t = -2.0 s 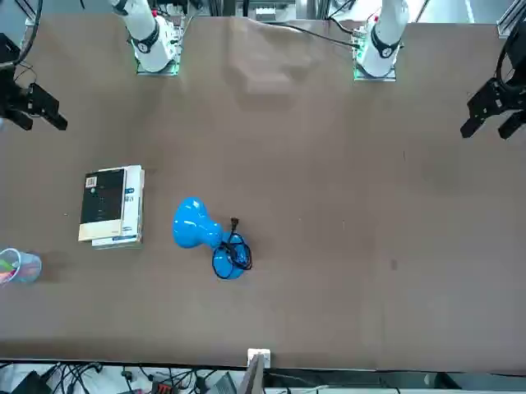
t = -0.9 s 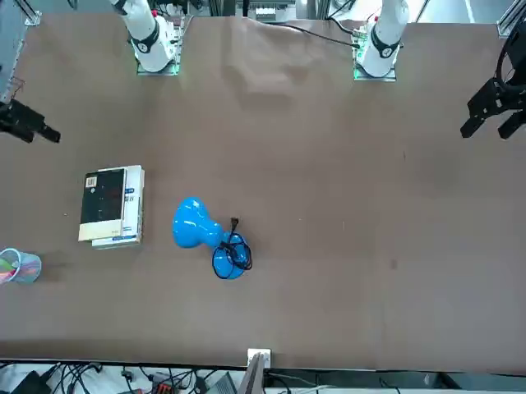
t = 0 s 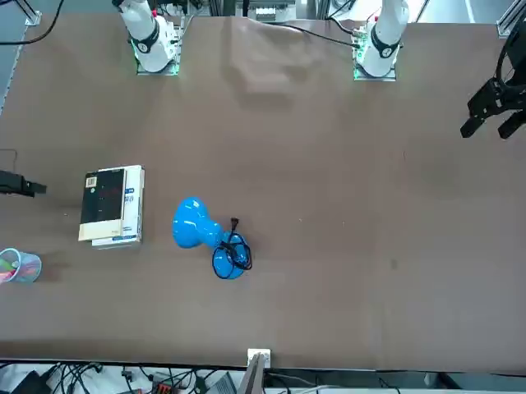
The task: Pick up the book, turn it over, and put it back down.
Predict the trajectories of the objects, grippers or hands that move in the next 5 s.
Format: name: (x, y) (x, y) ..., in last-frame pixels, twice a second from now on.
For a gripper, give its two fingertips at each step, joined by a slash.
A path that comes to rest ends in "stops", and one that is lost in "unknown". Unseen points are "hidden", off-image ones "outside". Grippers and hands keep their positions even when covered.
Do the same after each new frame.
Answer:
left gripper: (46, 190)/(34, 195) (48, 198)/(46, 203) (71, 200)/(73, 204) (81, 200)/(82, 203) (82, 199)/(84, 204) (84, 203)/(86, 208) (84, 208)/(86, 212) (84, 213)/(85, 217) (84, 216)/(86, 220) stops

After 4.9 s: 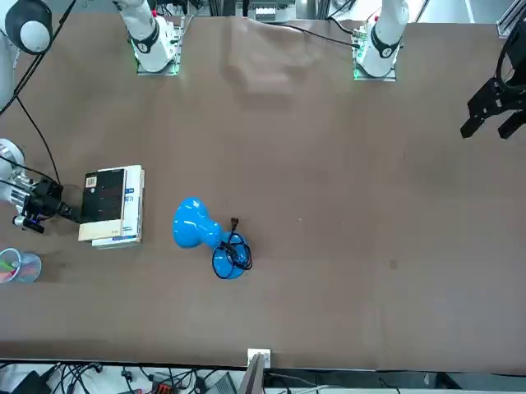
black book with cream band: (103, 204) (103, 204) (104, 204) (103, 203) (85, 196) (61, 187) (38, 177) hidden hidden (87, 188) (90, 189)
left gripper: (85, 218)/(87, 222) (86, 219)/(86, 222) (86, 219)/(86, 221) (83, 217)/(83, 220) (67, 211)/(67, 214) (47, 204)/(47, 206) (27, 196)/(27, 199) (45, 202)/(45, 201) (72, 205)/(71, 203) (90, 205)/(89, 204) (98, 205)/(96, 203)

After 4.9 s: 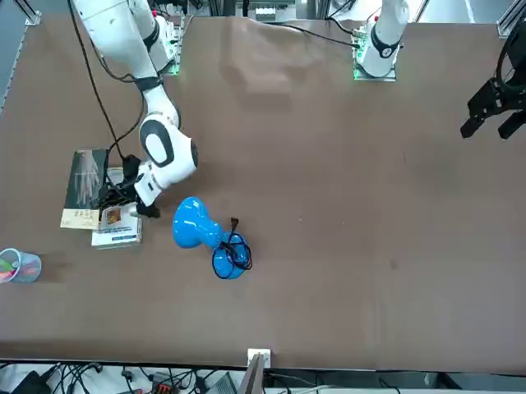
black book with cream band: (85, 189) (104, 191) (110, 198) (112, 202) stops
left gripper: (93, 205)/(91, 204) (113, 204)/(111, 203) (119, 209)/(117, 207) (121, 212)/(119, 209) (121, 211)/(119, 208) (122, 211)/(120, 209) (122, 211)/(120, 209) (122, 212)/(120, 209) (121, 212)/(120, 209) (121, 212)/(119, 209) (126, 214)/(118, 209)

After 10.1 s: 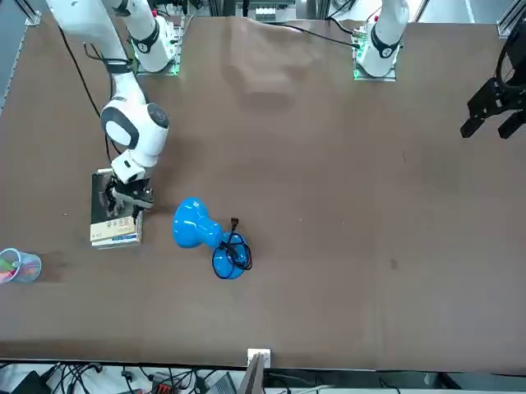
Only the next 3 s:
left gripper: (134, 218)/(109, 212) (136, 220)/(109, 213) (132, 212)/(104, 205) (122, 195)/(92, 190) (111, 171)/(80, 168) (100, 148)/(68, 147) (91, 130)/(58, 130)

